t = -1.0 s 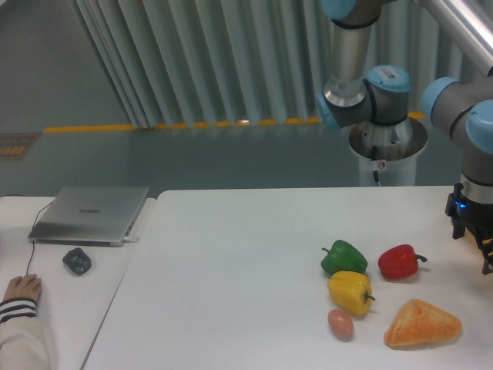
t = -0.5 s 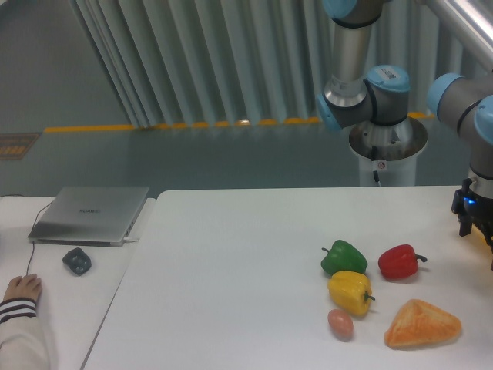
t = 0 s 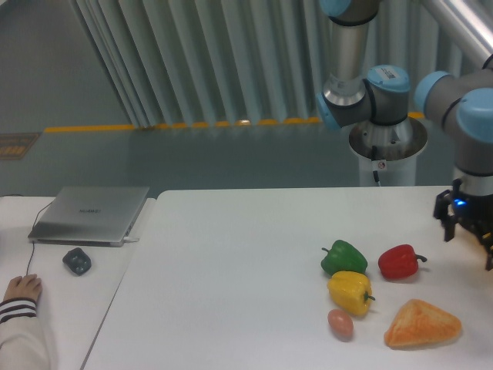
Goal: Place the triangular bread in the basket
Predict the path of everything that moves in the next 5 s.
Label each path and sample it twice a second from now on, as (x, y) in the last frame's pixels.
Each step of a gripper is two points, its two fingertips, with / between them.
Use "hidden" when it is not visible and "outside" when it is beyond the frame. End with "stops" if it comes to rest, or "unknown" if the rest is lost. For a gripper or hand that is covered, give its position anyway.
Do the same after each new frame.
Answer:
triangular bread: (421, 325) (421, 325) (421, 325) (422, 326) (439, 310) (461, 290) hidden hidden hidden hidden hidden
gripper: (491, 262)/(451, 237) (451, 304)/(417, 275) (440, 328)/(414, 295) (438, 329)/(418, 302) (440, 307)/(437, 304) outside outside outside outside outside outside/(471, 237)

